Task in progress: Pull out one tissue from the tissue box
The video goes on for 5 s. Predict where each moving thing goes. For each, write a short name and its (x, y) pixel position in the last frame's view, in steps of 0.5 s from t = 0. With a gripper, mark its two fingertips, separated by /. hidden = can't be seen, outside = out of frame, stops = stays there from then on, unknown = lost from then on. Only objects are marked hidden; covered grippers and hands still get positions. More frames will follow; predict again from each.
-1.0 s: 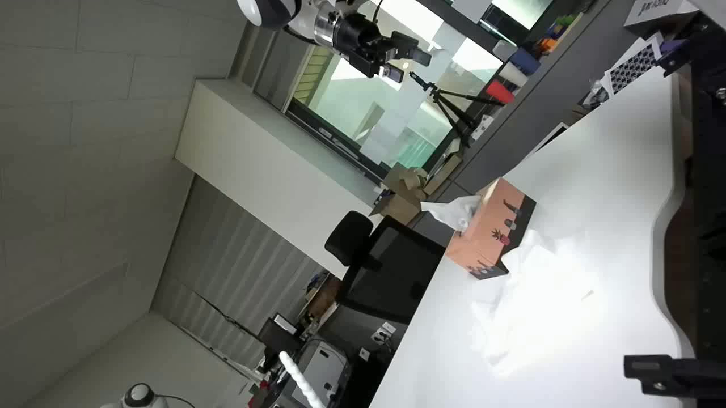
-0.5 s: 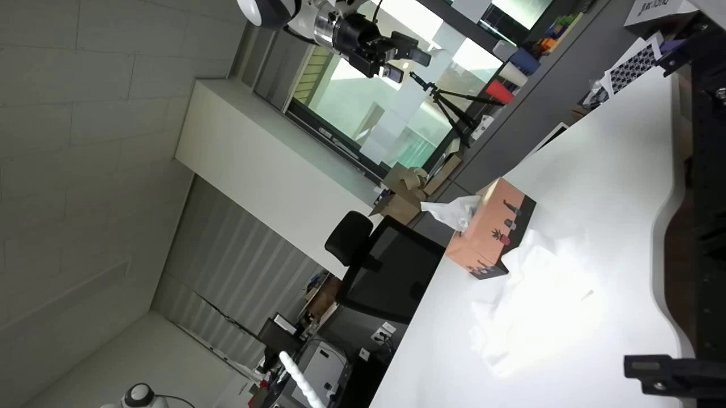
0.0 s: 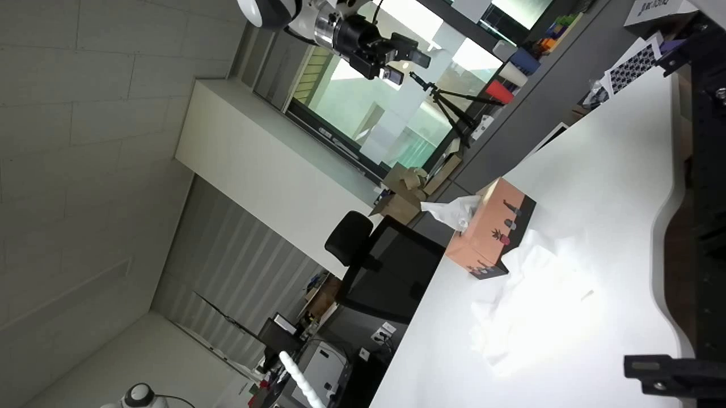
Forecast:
white tissue: (456, 213) (456, 213) (456, 213) (456, 213) (456, 213) (456, 213) (456, 213) (453, 213) (446, 213) (434, 216) (436, 230)
black robot gripper: (402, 80)/(429, 63) (416, 119)/(437, 99) (414, 149)/(432, 126) (410, 154)/(429, 130) (407, 173)/(425, 150) (423, 209)/(438, 181) (436, 220)/(449, 195) (427, 218)/(439, 205) (409, 218)/(416, 211) (393, 223)/(398, 221) (409, 242)/(413, 238)

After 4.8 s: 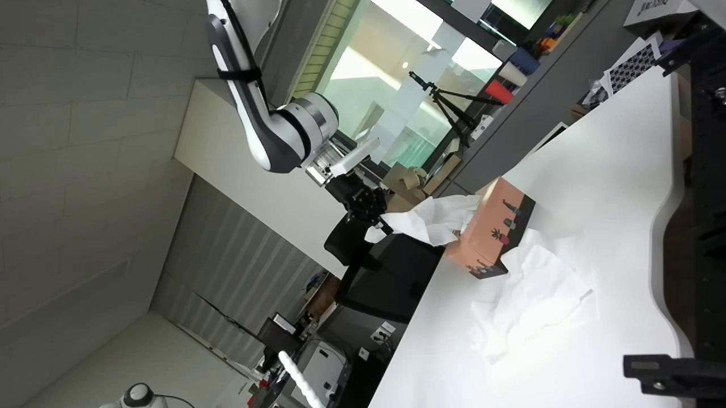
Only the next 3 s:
white tissue: (421, 221) (458, 242) (484, 248) (501, 253) (502, 257) (504, 261) (505, 263)
black robot gripper: (387, 233)/(391, 230) (441, 255)/(446, 250) (471, 261)/(476, 256) (489, 266)/(493, 259) (486, 269)/(487, 257) (483, 271)/(482, 255) (481, 273)/(479, 254)

